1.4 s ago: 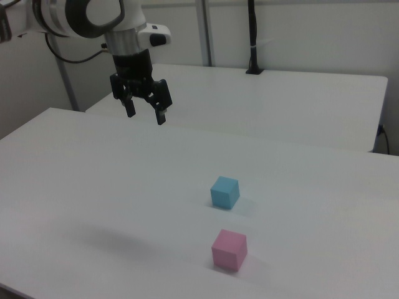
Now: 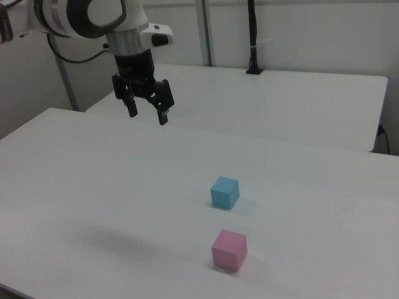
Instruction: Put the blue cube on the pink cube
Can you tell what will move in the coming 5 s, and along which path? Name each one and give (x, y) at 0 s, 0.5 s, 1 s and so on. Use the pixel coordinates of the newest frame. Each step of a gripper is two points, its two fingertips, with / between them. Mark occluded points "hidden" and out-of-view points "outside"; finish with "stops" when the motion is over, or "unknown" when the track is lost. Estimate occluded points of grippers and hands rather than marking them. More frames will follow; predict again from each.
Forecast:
blue cube: (225, 192) (225, 192) (225, 192) (225, 192) (225, 192) (226, 182) (228, 170) (225, 183) (220, 206) (219, 220) (223, 228)
gripper: (164, 123)/(137, 117) (183, 127)/(150, 124) (219, 149)/(188, 146) (234, 171)/(207, 166) (237, 188)/(212, 183) (238, 195)/(219, 192) (237, 173)/(222, 170) (229, 172)/(212, 169) (223, 203)/(203, 200) (234, 222)/(214, 218) (235, 228)/(216, 224)

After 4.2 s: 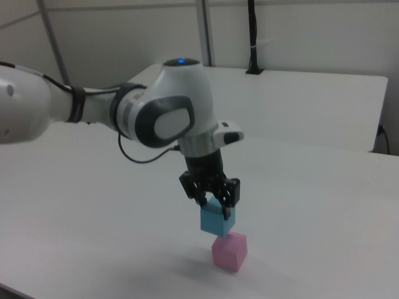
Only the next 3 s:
blue cube: (218, 217) (221, 224) (224, 230) (225, 231) stops
gripper: (229, 217)/(209, 213) (236, 224)/(216, 220) (236, 231)/(216, 227) (246, 234)/(217, 228) (245, 218)/(213, 210) (200, 152)/(171, 140) (162, 127)/(136, 118)

